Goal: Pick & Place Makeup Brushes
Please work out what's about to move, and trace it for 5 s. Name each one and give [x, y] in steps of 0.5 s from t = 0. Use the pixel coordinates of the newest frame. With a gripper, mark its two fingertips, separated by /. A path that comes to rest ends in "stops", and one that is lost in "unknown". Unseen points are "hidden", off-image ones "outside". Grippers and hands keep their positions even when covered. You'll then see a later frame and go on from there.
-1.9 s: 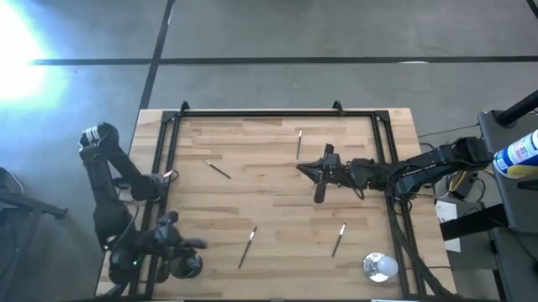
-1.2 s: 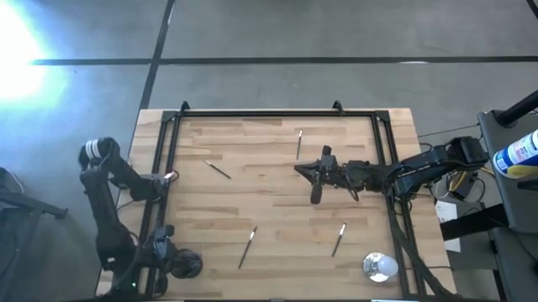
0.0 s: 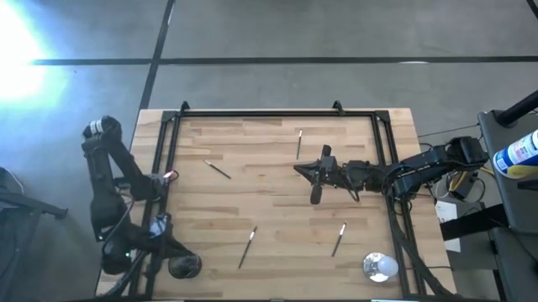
robot's left gripper: [185, 251]/[184, 255] [183, 258]/[184, 267] [185, 256]/[186, 269] [176, 252]/[176, 252] [177, 252]/[177, 252] [182, 254]/[182, 255] [185, 252]/[183, 257] [189, 247]/[188, 251] [239, 219]/[239, 219] [257, 175]/[257, 175] [255, 171]/[255, 171]
robot's right gripper: [294, 167]/[294, 167] [294, 167]/[294, 167] [294, 167]/[294, 167] [294, 167]/[294, 167] [294, 167]/[294, 167] [294, 168]/[294, 167] [294, 168]/[294, 168] [294, 168]/[294, 168] [297, 172]/[297, 172] [304, 148]/[304, 148] [301, 133]/[306, 132]

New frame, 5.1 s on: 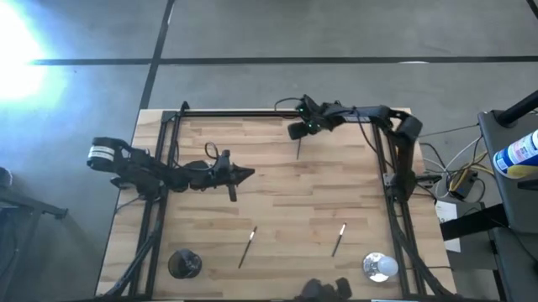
slim black makeup brush: [299, 144] [302, 146] [303, 149] [292, 157] [287, 168] [286, 168] [282, 170] [259, 181] [220, 212] [194, 246] [184, 259]
robot's left gripper: [255, 171]/[255, 171] [254, 172]/[254, 172] [254, 172]/[254, 172] [263, 165]/[264, 168] [279, 161]/[279, 167] [287, 162]/[287, 168] [290, 162]/[290, 163] [267, 172]/[267, 172] [230, 204]/[230, 204] [194, 244]/[194, 245] [188, 259]/[188, 260]
robot's right gripper: [300, 133]/[305, 131] [301, 133]/[302, 132] [298, 130]/[298, 130] [288, 144]/[288, 144] [287, 156]/[287, 156] [287, 156]/[287, 156] [287, 158]/[287, 158] [298, 159]/[298, 155] [302, 159]/[302, 159] stops

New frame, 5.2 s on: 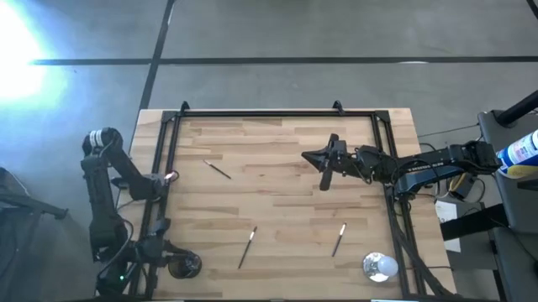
robot's left gripper: [189, 259]/[189, 259] [193, 257]/[192, 257] [193, 259]/[193, 260] [193, 260]/[192, 262] [192, 259]/[192, 263] [192, 251]/[191, 256] [226, 216]/[226, 216] [247, 223]/[250, 225] [252, 225]/[257, 229] [253, 227]/[258, 230] [252, 226]/[252, 226]
robot's right gripper: [302, 154]/[302, 154] [302, 153]/[302, 153] [302, 153]/[302, 153] [302, 153]/[302, 153] [302, 153]/[302, 153] [302, 154]/[302, 154] [304, 162]/[304, 162] [310, 169]/[311, 169] [314, 171]/[314, 171] stops

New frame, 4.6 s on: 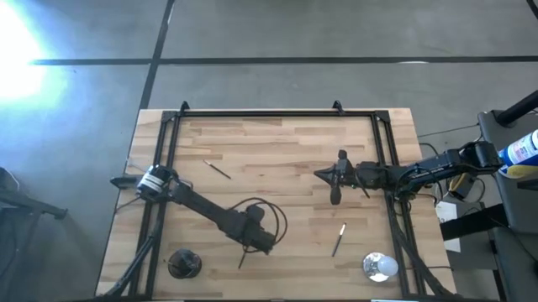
long black makeup brush: [248, 247] [239, 246] [232, 244] [218, 238] hidden hidden hidden hidden hidden hidden [177, 265]
robot's left gripper: [252, 227]/[257, 230] [252, 226]/[252, 226] [256, 232]/[256, 232] [229, 233]/[229, 233] [208, 251]/[208, 251] [202, 258]/[202, 258] [203, 260]/[203, 260] [201, 262]/[201, 262] [201, 258]/[201, 258] [199, 258]/[199, 266] [216, 196]/[219, 199]

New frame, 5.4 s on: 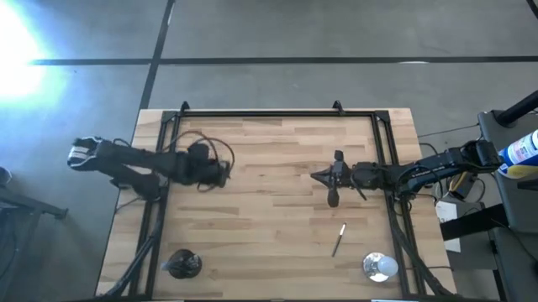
slim black makeup brush: [218, 169] [218, 169] [218, 169] [218, 169] [220, 169] [226, 165] [233, 161] [237, 158] stops
robot's left gripper: [210, 162]/[215, 162] [204, 160]/[208, 159] [203, 161]/[206, 159] [201, 163]/[204, 161] [204, 161]/[207, 159] [210, 158]/[213, 156] [220, 150]/[224, 149] [224, 147]/[227, 145] [229, 140]/[232, 139] [228, 144]/[232, 143] [229, 144]/[229, 144]

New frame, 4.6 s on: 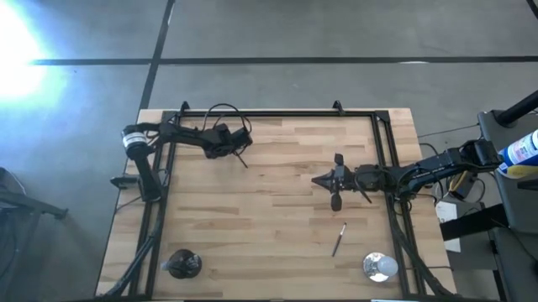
slim black makeup brush: [238, 156] [237, 160] [262, 162] [283, 171] [286, 174] [289, 176] [287, 182] [261, 203] [236, 223] [214, 240] [192, 256]
robot's left gripper: [229, 144]/[232, 143] [231, 143]/[231, 143] [268, 143]/[268, 143] [287, 157]/[287, 157] [289, 159]/[289, 159] [287, 166]/[287, 168] [294, 170]/[295, 178] [292, 172]/[292, 173] [251, 205]/[251, 205] [209, 253]/[209, 253] [201, 252]/[201, 253]
robot's right gripper: [312, 181]/[312, 181] [312, 181]/[312, 181] [311, 180]/[311, 180] [296, 182]/[297, 176] [279, 179]/[279, 173] [288, 175]/[288, 175] [286, 183]/[286, 182] [287, 187]/[287, 185] [291, 188]/[291, 187] stops

